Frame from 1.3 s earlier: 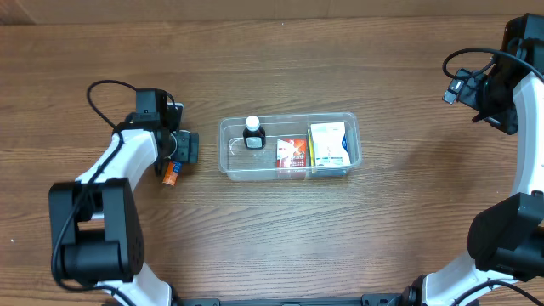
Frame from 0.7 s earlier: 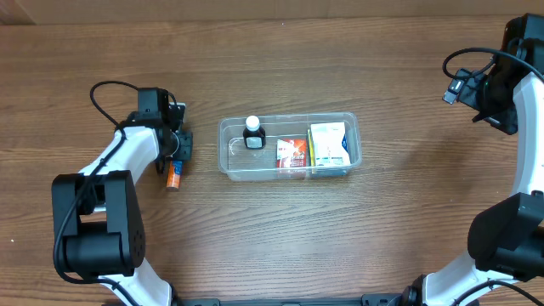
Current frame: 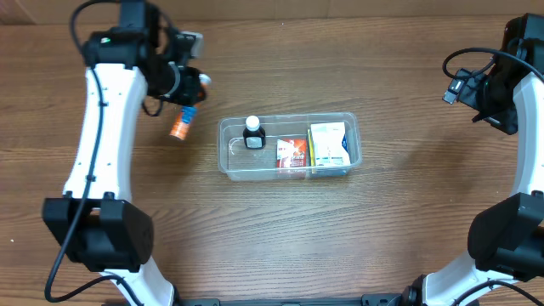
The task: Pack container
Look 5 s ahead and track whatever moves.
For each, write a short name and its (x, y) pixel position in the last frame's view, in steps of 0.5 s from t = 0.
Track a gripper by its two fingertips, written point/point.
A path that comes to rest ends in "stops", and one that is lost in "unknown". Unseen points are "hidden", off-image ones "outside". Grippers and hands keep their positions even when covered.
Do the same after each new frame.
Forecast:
orange tube with white cap: (190, 107) (253, 128) (256, 141) (255, 149) (255, 157) (254, 164) stops
robot's left gripper: (199, 94)/(207, 96) (274, 119)/(277, 127) (273, 136)/(273, 144) (271, 143)/(271, 153) (271, 138)/(271, 158) (294, 127)/(299, 152) (291, 99)/(314, 136) (236, 90)/(276, 123) (139, 76)/(193, 95) (164, 154)/(209, 168) (170, 173)/(212, 186)

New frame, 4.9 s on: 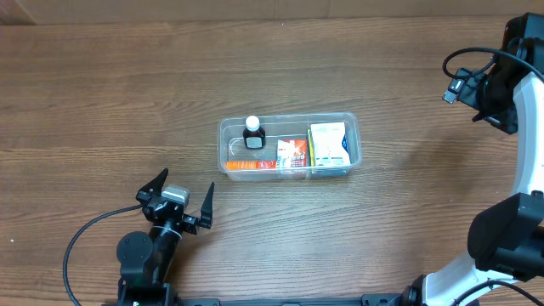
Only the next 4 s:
robot's right gripper: (449, 102)/(493, 122) (449, 102)/(493, 122) (449, 102)/(493, 122) (447, 93)/(493, 113) (486, 101)/outside (406, 147)/(453, 141) (382, 170)/(424, 161) (380, 175)/(421, 169) (383, 174)/(424, 169)

